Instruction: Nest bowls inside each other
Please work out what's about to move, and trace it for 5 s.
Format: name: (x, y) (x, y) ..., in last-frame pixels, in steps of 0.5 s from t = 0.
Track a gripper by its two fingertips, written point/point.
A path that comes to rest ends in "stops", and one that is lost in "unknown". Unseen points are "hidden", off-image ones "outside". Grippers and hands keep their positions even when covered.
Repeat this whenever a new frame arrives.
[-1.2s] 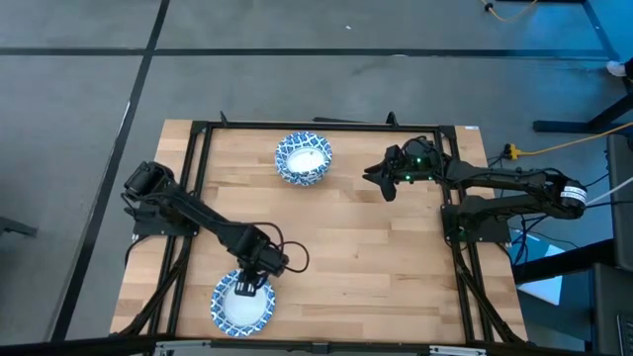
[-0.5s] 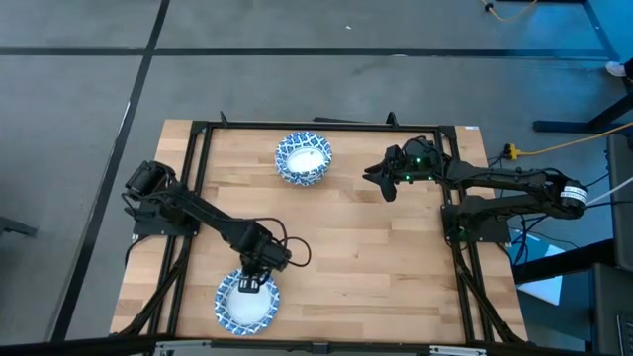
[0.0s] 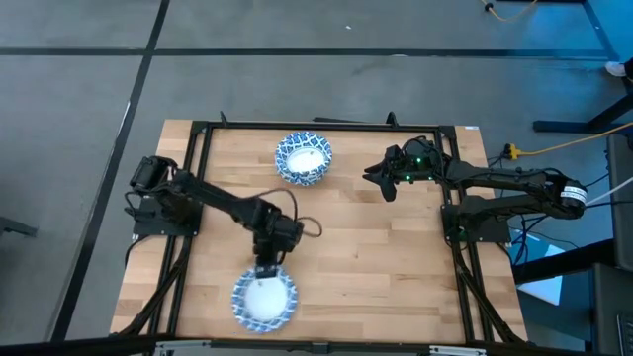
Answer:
blue and white patterned bowl: (264, 299) (315, 262) (311, 208) (307, 153) stops
robot's left gripper: (269, 270)/(269, 270) (306, 235)/(306, 235) (298, 157)/(298, 157) (285, 143)/(285, 143) (281, 143)/(281, 143) (272, 134)/(279, 136) (266, 103)/(273, 109) (253, 138)/(259, 146) (253, 159)/(258, 166) (252, 164)/(257, 171) (250, 176)/(255, 180)
robot's right gripper: (363, 176)/(364, 171) (363, 177)/(364, 171) (363, 177)/(364, 171) (363, 177)/(364, 171) (363, 177)/(364, 171) (363, 177)/(364, 171) (370, 166)/(372, 160) (386, 170)/(388, 164) (390, 182)/(391, 175) (389, 184)/(391, 178) (389, 189)/(391, 184)

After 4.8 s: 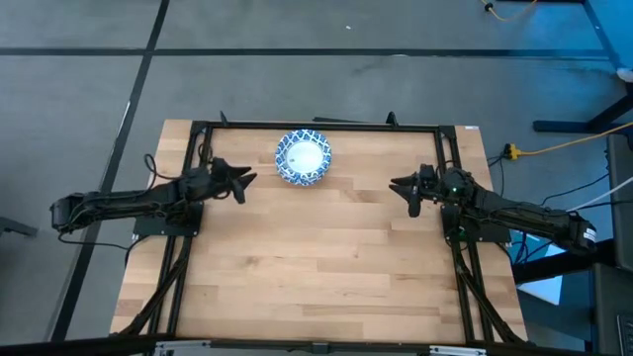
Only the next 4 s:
robot's left gripper: (251, 168)/(257, 173) (251, 180)/(256, 184) stops

